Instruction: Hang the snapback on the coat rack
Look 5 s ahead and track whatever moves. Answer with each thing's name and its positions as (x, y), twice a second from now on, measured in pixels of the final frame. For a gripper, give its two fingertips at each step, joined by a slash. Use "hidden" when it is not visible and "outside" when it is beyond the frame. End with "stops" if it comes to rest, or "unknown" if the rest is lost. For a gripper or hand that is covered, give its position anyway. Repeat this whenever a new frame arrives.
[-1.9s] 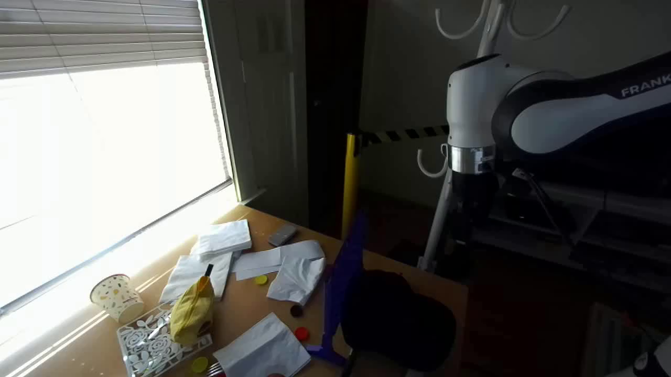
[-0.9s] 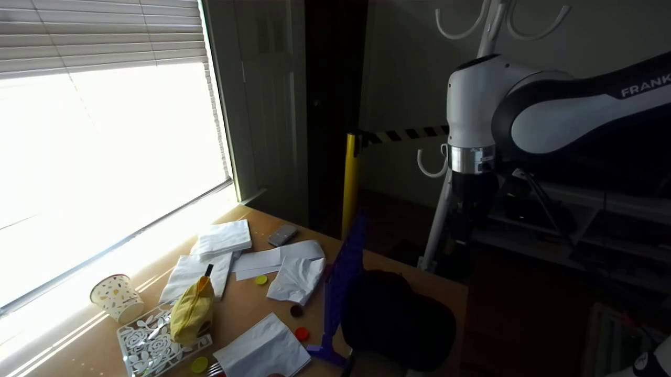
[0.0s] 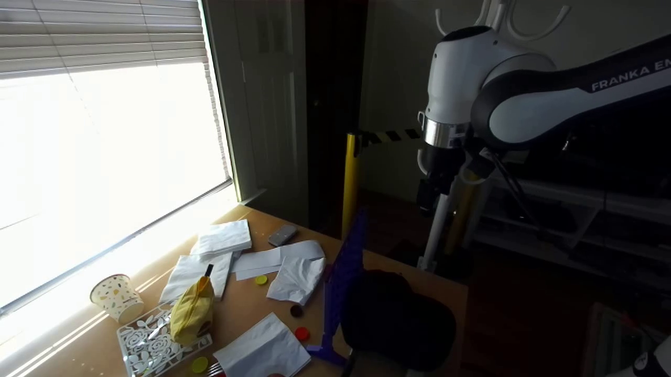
gripper: (444, 192)/(426, 213) (442, 193)/(425, 213) (434, 193)/(417, 214) (403, 220)/(387, 244) (394, 245)/(380, 270) (394, 248)/(380, 274) (395, 257)/(382, 281) (388, 262)/(376, 283) (377, 266)/(367, 283) (370, 274)/(362, 288) (371, 275)/(364, 286)

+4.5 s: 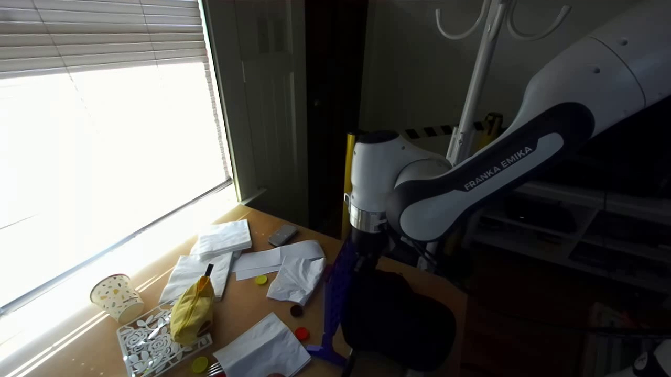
gripper: (370, 274)/(362, 288) (371, 275)/(364, 286) (372, 275)/(367, 283) (369, 280)/(369, 280) (372, 274)/(366, 284) (375, 268)/(363, 289) (374, 276)/(366, 290) (372, 279)/(368, 288) (370, 283)/(369, 285) (370, 283)/(369, 284) (374, 260)/(368, 275)

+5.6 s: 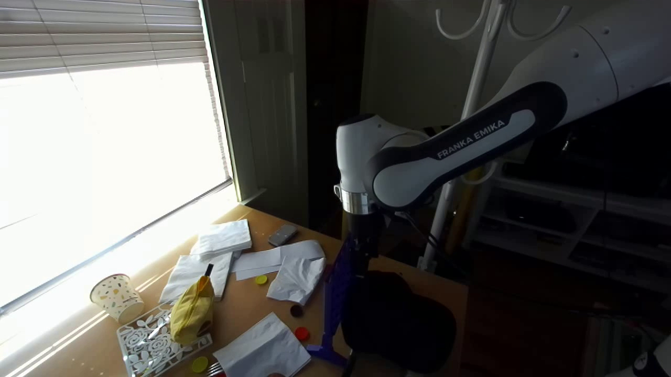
gripper: (374, 256)/(364, 280) (375, 268)/(365, 292) (373, 275)/(367, 291) (364, 275)/(357, 294) (363, 275)/(356, 293) (374, 272)/(367, 290) (379, 275)/(371, 293) (376, 273)/(367, 292) (376, 271)/(365, 288) (372, 268)/(360, 283) (370, 269)/(359, 284)

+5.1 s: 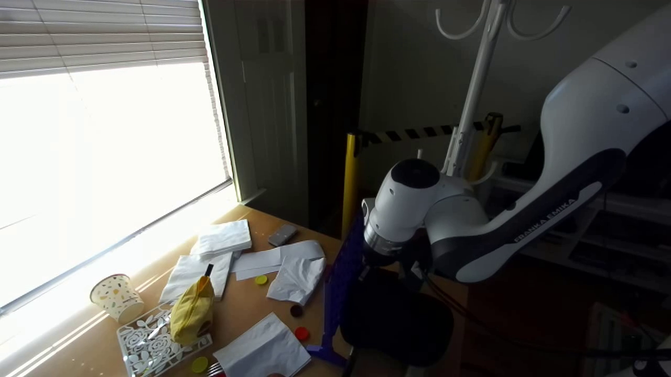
black snapback cap: (394, 317) (396, 319) (404, 314) (412, 307) (464, 296) (495, 226) (516, 153) (516, 120) (523, 69) (554, 15) (568, 20)
gripper: (369, 271)/(360, 284) (368, 279)/(365, 284) (369, 278)/(365, 283) (380, 266)/(377, 271) (431, 251)/(427, 256) (467, 178)/(463, 182) (513, 89)/(507, 95) (520, 74)/(514, 80) outside outside outside

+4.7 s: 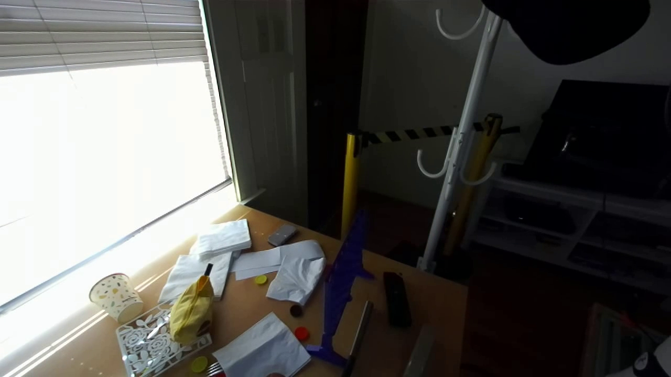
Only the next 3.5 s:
black snapback cap: (566, 6) (566, 27) (532, 54) (513, 70) (494, 85) (484, 90) (479, 89) (474, 87)
gripper: outside outside outside (526, 5)/(516, 11) (521, 25)/(512, 31) (543, 6)/(512, 25) outside (518, 47)/(490, 42)

